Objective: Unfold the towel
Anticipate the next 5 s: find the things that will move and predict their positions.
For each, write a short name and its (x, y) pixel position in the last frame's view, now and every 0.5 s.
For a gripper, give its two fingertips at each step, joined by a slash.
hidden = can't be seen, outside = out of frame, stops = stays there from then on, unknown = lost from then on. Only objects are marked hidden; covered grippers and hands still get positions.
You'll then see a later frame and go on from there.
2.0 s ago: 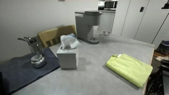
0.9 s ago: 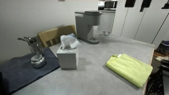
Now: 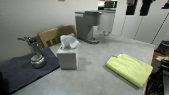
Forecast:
gripper: (141, 15)/(130, 14) (143, 21)/(132, 21) (144, 24)/(135, 24) (144, 26)/(138, 26) (143, 30)/(140, 30) (143, 33)/(143, 33) (143, 35)/(145, 36) (142, 36)/(143, 39) (138, 40)/(137, 42) (136, 47)/(135, 50) (138, 49)/(138, 52)

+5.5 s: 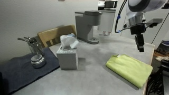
gripper: (139, 50)/(142, 52) (141, 53)/(145, 54) (139, 53)/(139, 55) (138, 54)/(134, 56) (140, 57)/(136, 59) (139, 59)/(133, 59) (136, 59)/(131, 59) (136, 59)/(131, 59) (134, 60)/(133, 60) (132, 60)/(132, 60) (128, 59)/(128, 59)

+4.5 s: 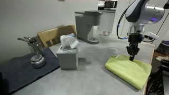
yellow-green towel: (130, 70) (127, 70) (125, 70) (123, 72) (121, 74) (118, 76) (116, 78) (114, 80) (112, 82) stops
gripper: (132, 60)/(132, 60) (128, 59)/(127, 59) (122, 58)/(122, 58) (115, 63)/(115, 64) (107, 69)/(107, 69) (96, 72)/(96, 72) (101, 83)/(101, 83) (105, 84)/(102, 87) (107, 75)/(102, 80) (113, 63)/(106, 68) (118, 57)/(110, 63)

